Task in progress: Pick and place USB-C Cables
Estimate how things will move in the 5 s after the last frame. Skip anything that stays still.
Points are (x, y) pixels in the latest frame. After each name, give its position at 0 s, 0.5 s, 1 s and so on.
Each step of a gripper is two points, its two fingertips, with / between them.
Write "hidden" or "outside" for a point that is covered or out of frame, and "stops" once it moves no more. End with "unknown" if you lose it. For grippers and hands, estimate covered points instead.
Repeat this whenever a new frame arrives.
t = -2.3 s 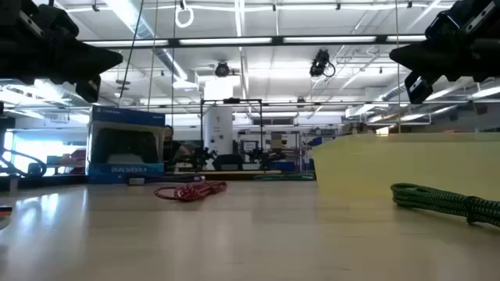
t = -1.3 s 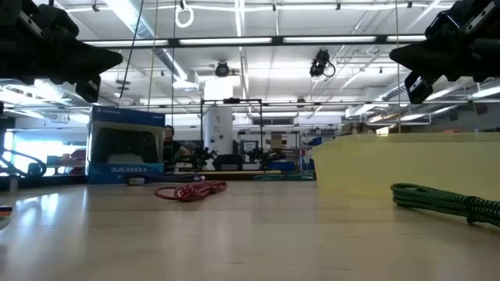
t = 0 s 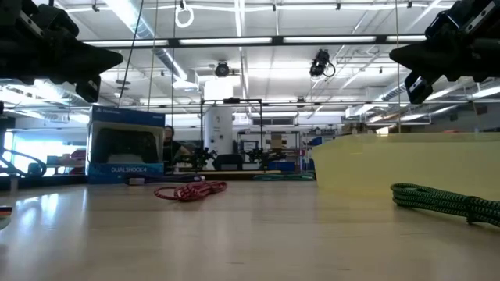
robot's left gripper: (122, 61)/(122, 61) (118, 9)/(118, 9) outside outside outside (176, 21)/(187, 11) (191, 89)/(200, 87) (191, 109)/(198, 108) (178, 144)/(185, 143) (172, 159)/(175, 160) (157, 175)/(161, 178)
robot's right gripper: (391, 55)/(390, 56) (387, 41)/(387, 42) outside outside outside outside (294, 16)/(299, 30) (307, 24)/(311, 38) (322, 32)/(327, 46) (326, 32)/(332, 47) (328, 30)/(333, 45)

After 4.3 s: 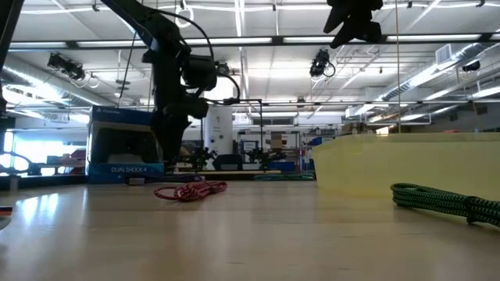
dark blue coiled cable: (165, 179) (169, 174) (173, 169) (177, 164) (259, 42) hidden hidden hidden hidden hidden hidden
robot's left gripper: (170, 159)/(176, 159) (165, 169)/(168, 172) (153, 186)/(158, 187) (183, 166)/(183, 165) (271, 44)/(271, 42) outside outside outside outside outside outside
robot's right gripper: (326, 33)/(332, 47) (327, 31)/(333, 46) (328, 28)/(334, 44) (330, 26)/(335, 43) outside/(331, 10) outside outside outside outside outside outside

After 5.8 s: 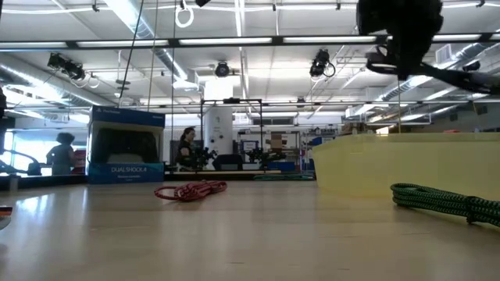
dark blue coiled cable: (437, 74) (437, 107) (428, 134) (418, 159) (408, 183) stops
red braided cable: (191, 190) (191, 190) (191, 190) (191, 190) (191, 190) (191, 190) (191, 190) (205, 190) (226, 190) stops
robot's left gripper: outside (222, 24)/(230, 15) (224, 36)/(233, 28) (202, 82)/(216, 78) (205, 112)/(235, 109) (213, 149)/(245, 149) (181, 178)/(216, 180) (190, 195)/(224, 193) (259, 140)/(259, 140) (235, 103)/(244, 101) (209, 178)/(248, 170)
robot's right gripper: (405, 77)/(404, 78) (409, 109)/(408, 112) (416, 106)/(408, 119) (353, 29)/(355, 46) outside/(350, 5) outside outside outside outside outside outside

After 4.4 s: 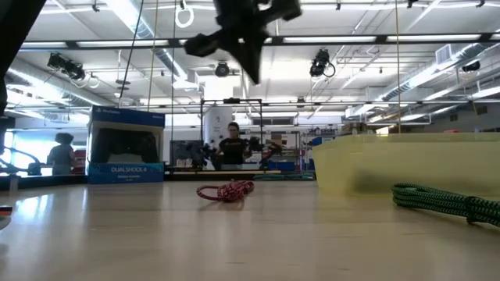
red braided cable: (227, 190) (227, 190) (227, 190) (246, 153) (278, 90) hidden hidden hidden (401, 37) (426, 72) hidden
robot's left gripper: (252, 85)/(254, 84) (209, 166)/(246, 159) (224, 197)/(259, 189) (221, 204)/(223, 204) (287, 82)/(288, 81) outside outside outside (284, 10)/outside (269, 20)/outside (174, 45)/(182, 23)
robot's right gripper: outside outside outside outside outside outside outside outside (344, 13)/(344, 14) (392, 67)/(392, 68) (384, 90)/(381, 99)

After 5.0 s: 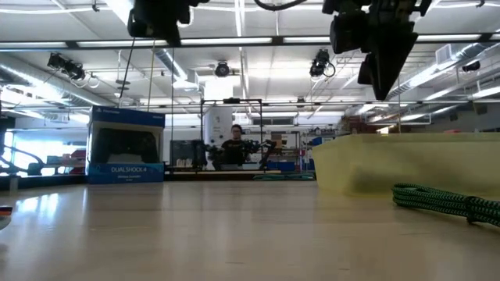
white coiled cable: (2, 217) (2, 217) (2, 217) (1, 217) hidden hidden hidden hidden hidden hidden (411, 26)
robot's left gripper: (174, 45)/(182, 23) (94, 30)/outside (19, 77)/outside outside (14, 190)/outside outside outside outside outside outside outside
robot's right gripper: (384, 90)/(381, 99) (384, 60)/(379, 78) outside/(364, 5) outside outside outside outside outside outside outside (432, 43)/(431, 45)

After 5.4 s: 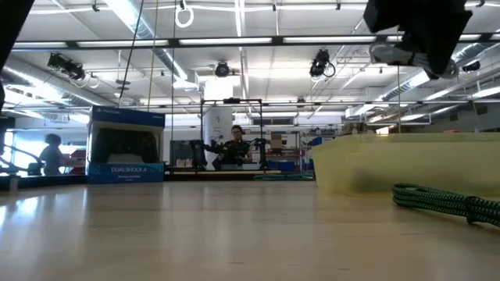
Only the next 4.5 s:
green and black braided cable: (455, 205) (455, 205) (455, 205) (455, 205) (455, 205) (455, 205) (476, 205) hidden hidden hidden
robot's left gripper: outside outside (330, 14)/outside (364, 115)/(412, 92) (377, 159)/(429, 137) (398, 204)/(451, 183) (418, 209)/(425, 207) outside outside outside
robot's right gripper: (438, 74)/(436, 76) (432, 92)/(420, 105) (474, 21)/(460, 49) outside/(484, 0) outside outside outside outside outside outside

